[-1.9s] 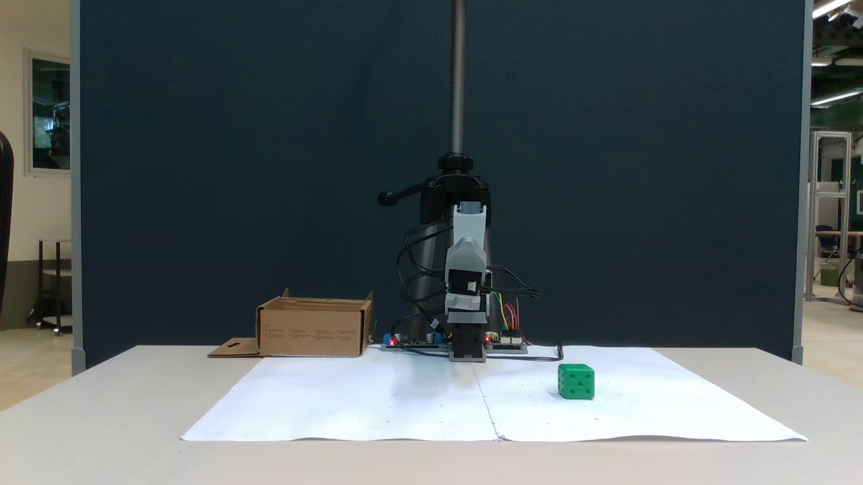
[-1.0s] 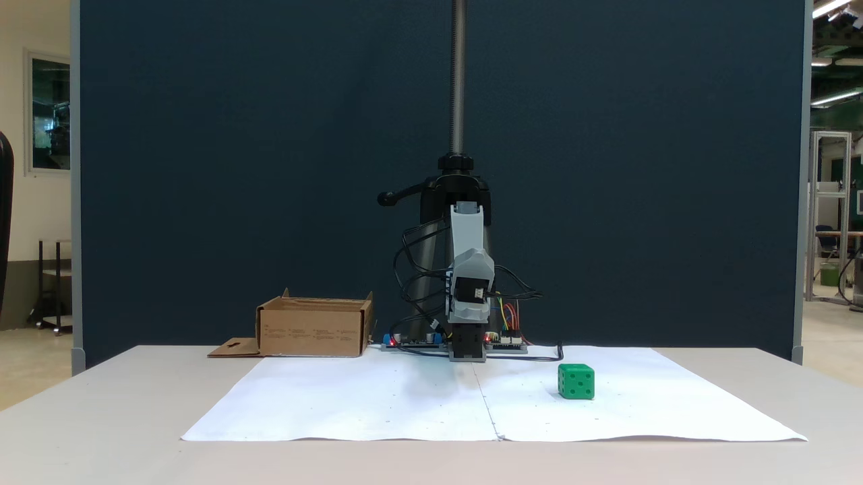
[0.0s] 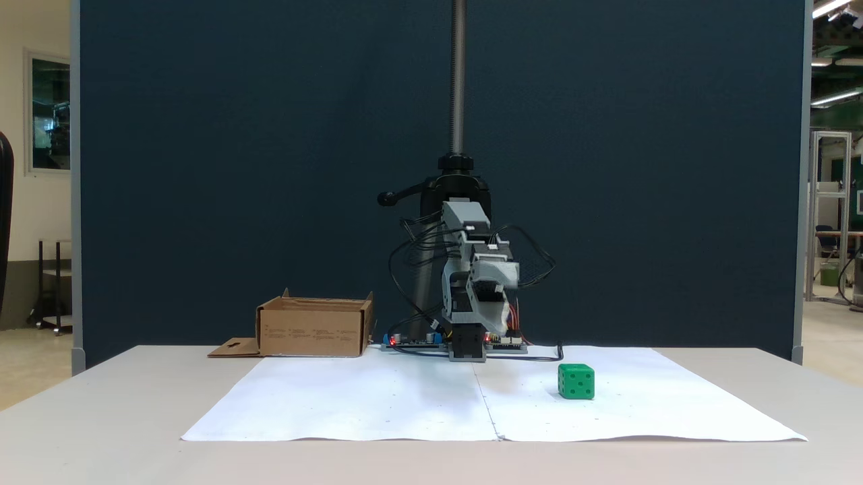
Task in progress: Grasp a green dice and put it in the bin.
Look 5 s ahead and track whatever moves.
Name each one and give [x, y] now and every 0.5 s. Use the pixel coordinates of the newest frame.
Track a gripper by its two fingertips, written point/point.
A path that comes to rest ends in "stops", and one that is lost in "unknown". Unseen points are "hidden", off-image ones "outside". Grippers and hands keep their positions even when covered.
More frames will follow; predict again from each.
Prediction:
gripper: [518, 263]/[512, 303] [531, 300]/[529, 319] [546, 320]/[544, 325] [577, 344]/[571, 344] [602, 365]/[593, 362] [604, 371]/[595, 368] [610, 386]/[600, 381] [612, 396]/[601, 388] [611, 397]/[600, 390] [610, 406]/[600, 397] [605, 407]/[598, 400]

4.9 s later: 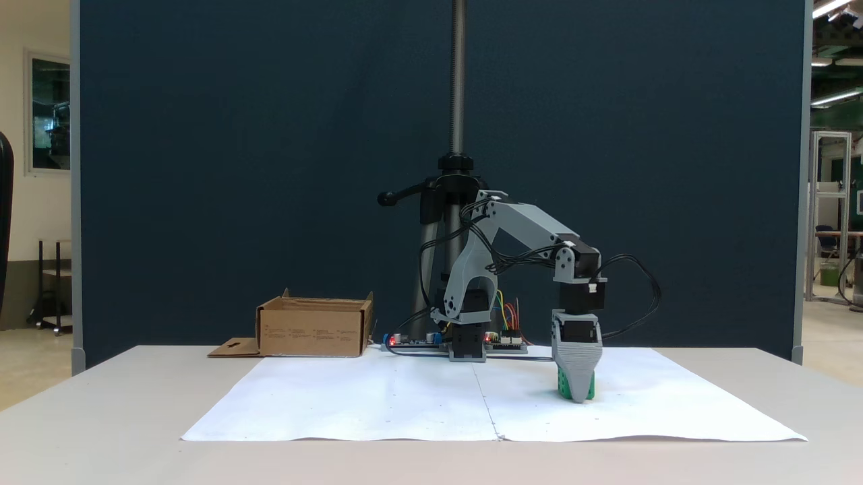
green dice: [576, 381] [576, 383] [576, 383] [572, 378] [569, 373] [549, 356] [457, 303] [366, 274] [310, 240] [299, 264] [315, 284]
gripper: [608, 406]/[600, 399] [604, 407]/[597, 401] [608, 406]/[601, 400] [604, 407]/[598, 401] [599, 405]/[596, 401] [572, 378]/[574, 378] [443, 304]/[459, 314] [322, 269]/[339, 282] [276, 221]/[288, 237] [271, 248]/[284, 260] [292, 284]/[308, 291]

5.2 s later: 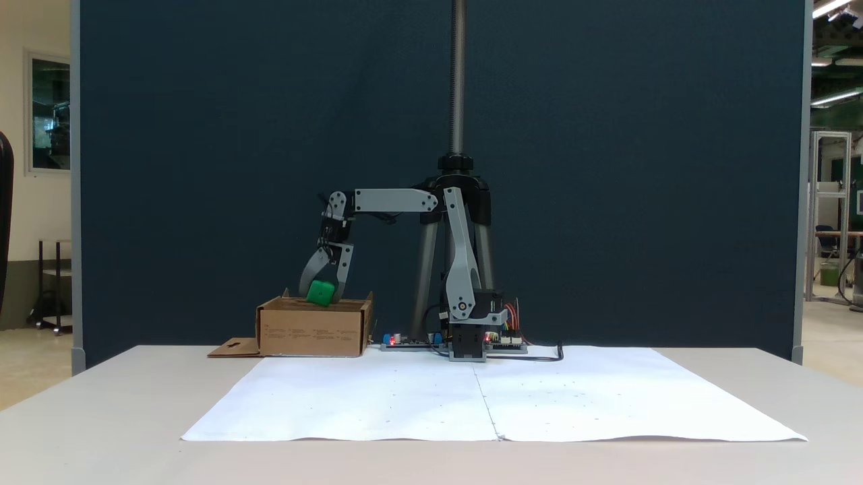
gripper: [290, 288]/[308, 295] [275, 281]/[307, 294] [257, 195]/[279, 227] [320, 162]/[338, 205] [483, 196]/[482, 237] [490, 250]/[487, 288] [486, 310]/[484, 345] [484, 305]/[483, 345] [482, 260]/[482, 305] [480, 238]/[482, 283] [480, 238]/[482, 283]

